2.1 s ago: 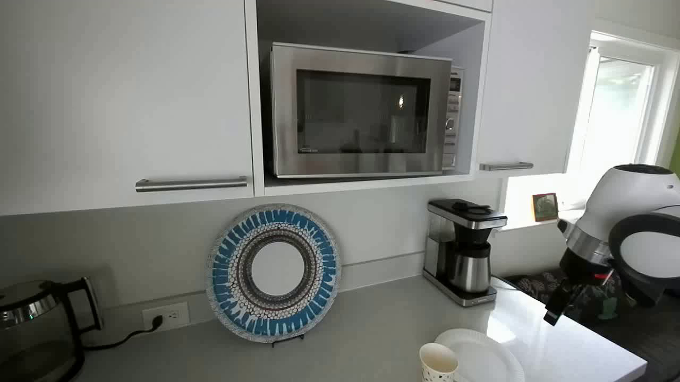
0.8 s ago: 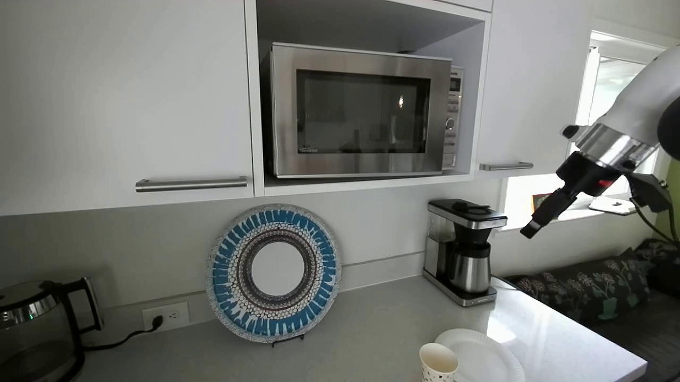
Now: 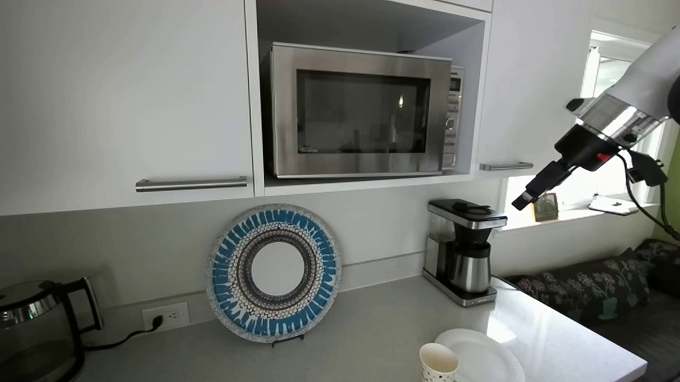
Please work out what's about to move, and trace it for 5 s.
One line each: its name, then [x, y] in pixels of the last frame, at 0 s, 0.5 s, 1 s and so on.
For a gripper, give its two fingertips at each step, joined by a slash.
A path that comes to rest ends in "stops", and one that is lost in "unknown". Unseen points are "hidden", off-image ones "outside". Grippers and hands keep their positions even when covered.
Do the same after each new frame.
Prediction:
gripper: [527, 201]/[515, 209] [504, 180]/[502, 176] [481, 159]/[486, 160] [479, 156]/[483, 157] [465, 147]/[466, 149] [454, 137]/[454, 139] [446, 135]/[447, 136] [443, 136]/[445, 136] stops

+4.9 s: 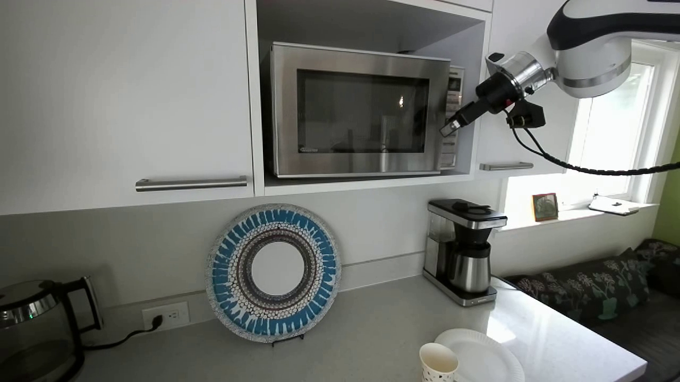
stainless steel microwave door: [359, 111] [359, 111] [359, 111] [359, 111] [361, 111] [366, 111] [374, 111] [382, 109] stops
gripper: [439, 135]/[442, 136] [438, 134]/[441, 135] [437, 130]/[439, 133] [434, 128]/[434, 131] [433, 135]/[434, 137] [444, 142]/[449, 140] [464, 130]/[476, 122] [469, 132]/[487, 114] [476, 131]/[510, 100] [483, 136]/[528, 94] [473, 137]/[530, 83]

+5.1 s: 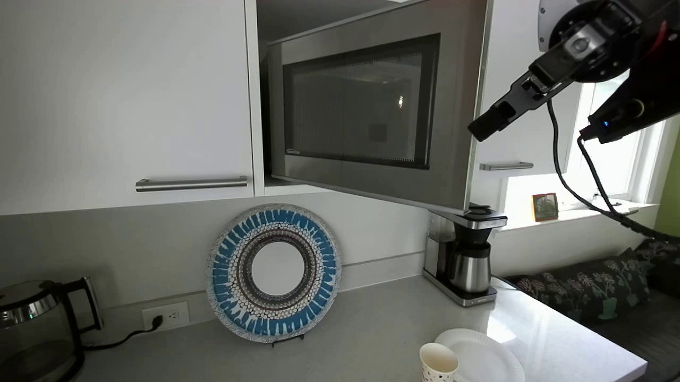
gripper: [473, 136]/[530, 86] [496, 119]/[542, 96] [507, 133]/[529, 133] [495, 171]/[507, 176] [491, 191]/[502, 198] [507, 224]/[509, 232] [527, 283]/[518, 289] [499, 313]/[485, 319] [470, 321]/[456, 331] [464, 337]/[450, 351] [464, 339]/[450, 352]

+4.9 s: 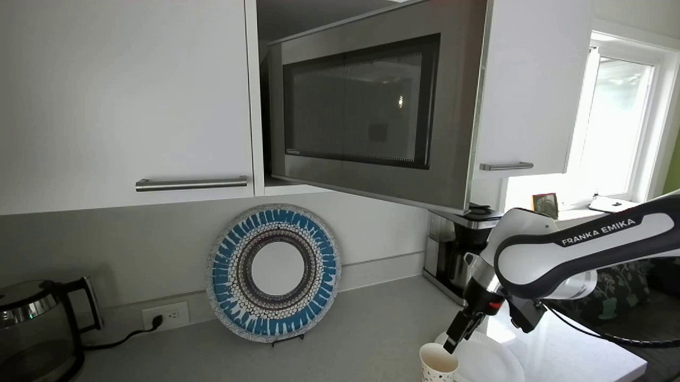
speckled paper cup: [438, 367] [438, 367] [438, 367] [438, 362] [440, 345] [442, 329] [447, 307] [456, 275] [461, 257] [460, 227] [456, 158]
gripper: [464, 338]/[450, 351] [459, 340]/[447, 356] [451, 341]/[438, 357] [442, 351]/[437, 359] [437, 349]/[437, 350] [443, 329]/[442, 329] [453, 291]/[452, 291] [463, 256]/[463, 256] [469, 240]/[469, 240] [468, 215]/[468, 216] [468, 146]/[468, 146]

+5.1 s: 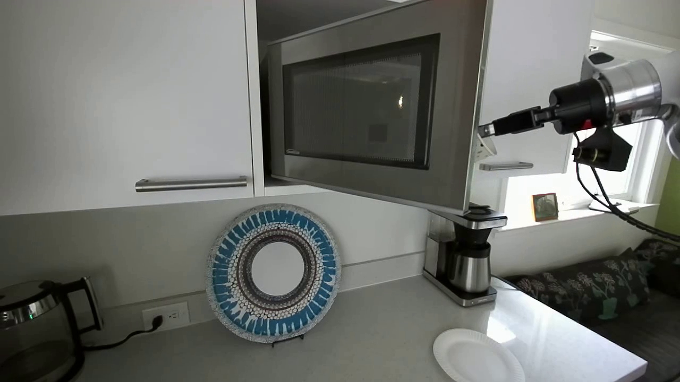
gripper: [468, 138]/[468, 138] [458, 104]/[458, 104] [450, 100]/[449, 100] [448, 95]/[447, 95] [436, 93]/[435, 92] [419, 104]/[418, 104] [402, 111]/[401, 110] [395, 119]/[393, 118] [390, 119]/[389, 118] [377, 123]/[376, 122] [371, 124]/[370, 123]

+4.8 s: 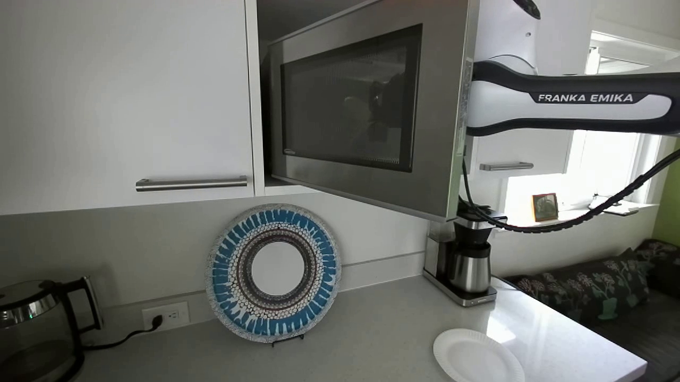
gripper: [370, 125]/[369, 124] [371, 125]/[370, 124] [367, 129]/[366, 128] [357, 128]/[356, 126] [352, 131]/[344, 117] [351, 137]/[337, 112] [351, 138]/[336, 111] [357, 139]/[340, 112] [362, 143]/[344, 116] [364, 142]/[343, 117] [360, 144]/[336, 120]

